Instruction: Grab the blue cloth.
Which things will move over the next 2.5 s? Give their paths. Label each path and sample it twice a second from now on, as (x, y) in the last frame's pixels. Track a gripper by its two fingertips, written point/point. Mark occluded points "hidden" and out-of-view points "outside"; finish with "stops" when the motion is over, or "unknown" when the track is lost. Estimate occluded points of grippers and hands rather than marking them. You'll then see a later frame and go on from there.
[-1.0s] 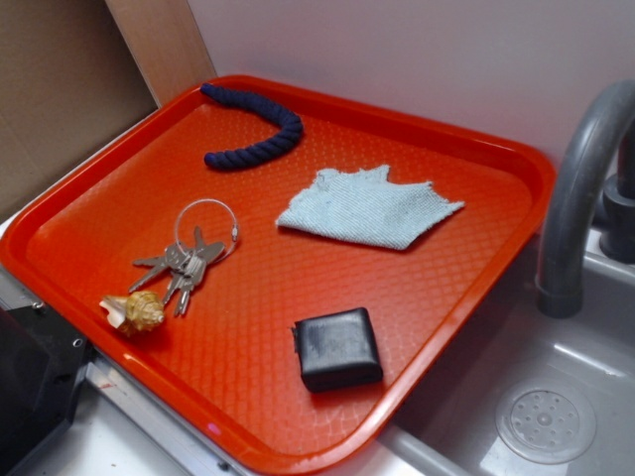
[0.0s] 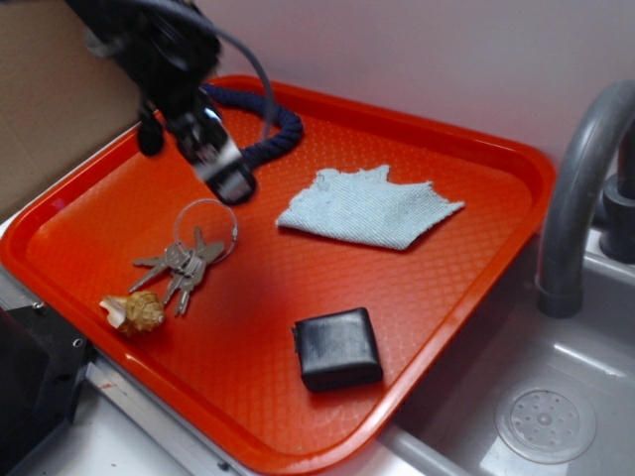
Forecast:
light blue cloth: (367, 208) (367, 208) (367, 208) (389, 202) (429, 176) (360, 193)
black robot gripper: (235, 200)/(249, 184) (244, 212)/(258, 196) (278, 238)/(291, 220) (327, 246)/(337, 234) (364, 219)/(374, 208) (293, 224)/(303, 213)

